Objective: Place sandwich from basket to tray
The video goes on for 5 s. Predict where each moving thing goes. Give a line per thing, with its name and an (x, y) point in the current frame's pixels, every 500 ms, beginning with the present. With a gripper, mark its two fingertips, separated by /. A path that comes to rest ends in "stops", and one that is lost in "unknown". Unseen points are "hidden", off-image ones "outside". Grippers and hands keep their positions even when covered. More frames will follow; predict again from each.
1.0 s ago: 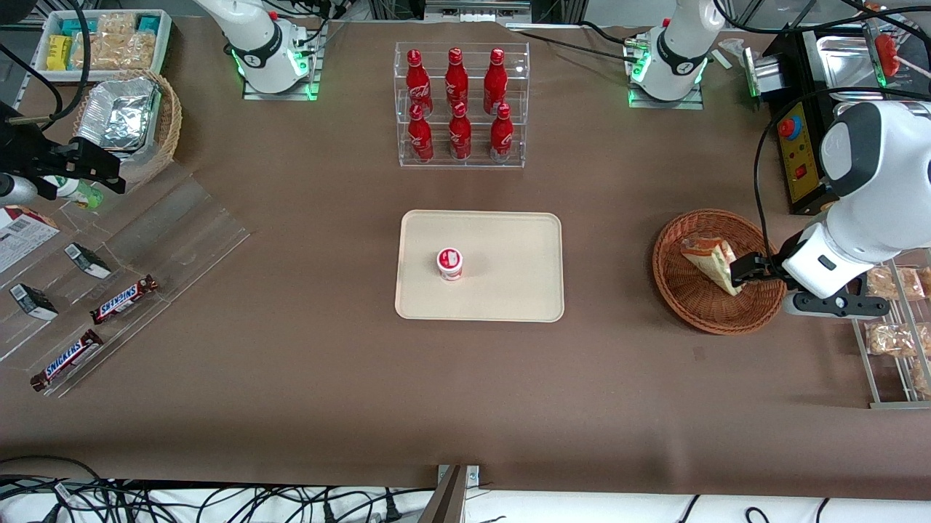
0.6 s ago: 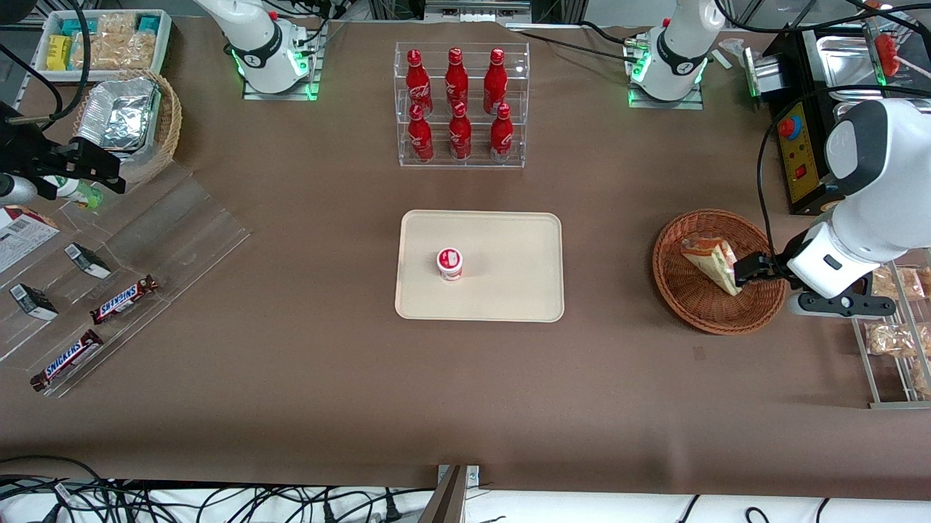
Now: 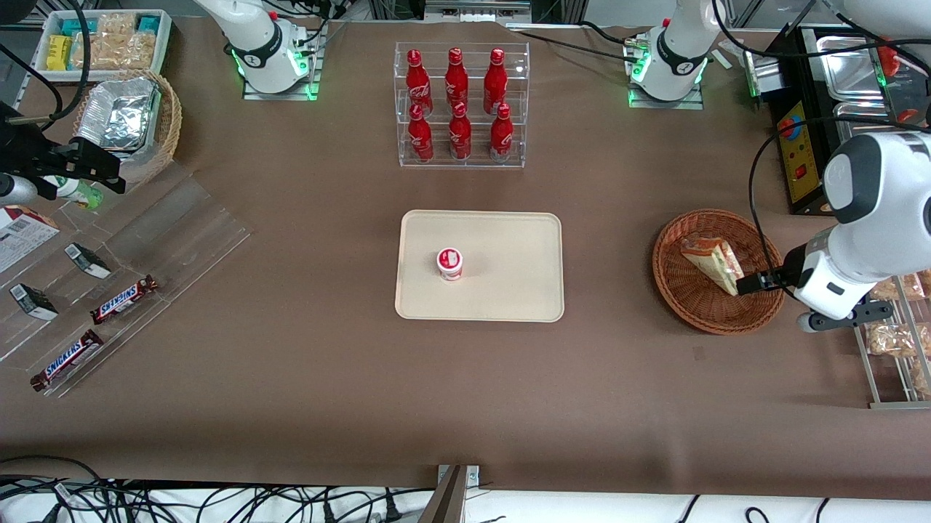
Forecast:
triangular sandwich: (713, 263) (713, 263) (713, 263) (713, 263) (713, 263) (713, 263) (713, 263) (713, 263) (717, 271) (688, 272) (620, 267)
gripper: (741, 290)/(786, 281) (739, 293)/(776, 270) (727, 292)/(757, 265) (711, 281)/(738, 253) (702, 276)/(730, 248) (705, 271)/(734, 244) (711, 265)/(727, 250) (712, 265)/(724, 254) (722, 268)/(737, 258) (687, 264)/(704, 256) (613, 251)/(632, 247)

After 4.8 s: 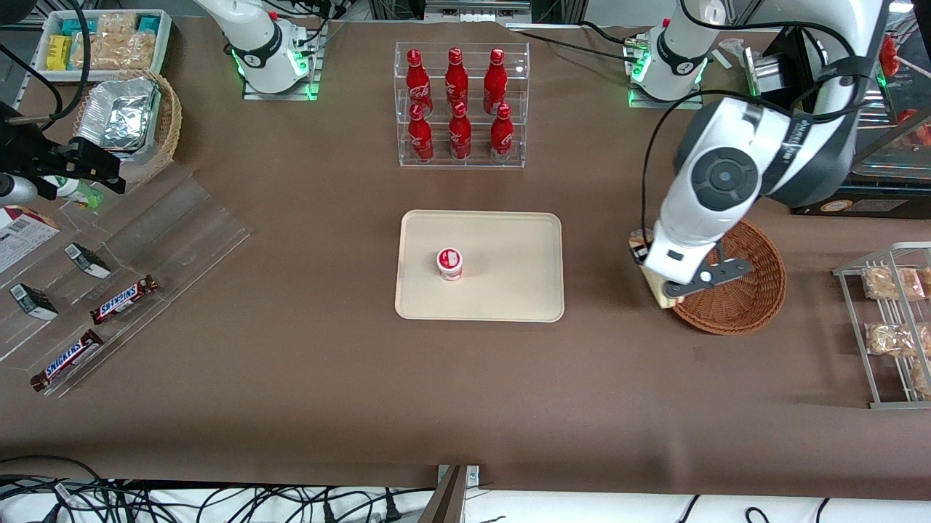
triangular sandwich: (658, 270) (581, 263) (535, 256) (522, 260) stops
gripper: (650, 259)/(668, 253) (572, 246)/(590, 244) (522, 240)/(539, 239) (515, 248)/(531, 247) (516, 253)/(531, 252) (517, 255)/(532, 254) (513, 255)/(535, 253) (507, 260)/(548, 256) (533, 268)/(579, 257) (583, 289)/(631, 275) (656, 299)/(707, 289)

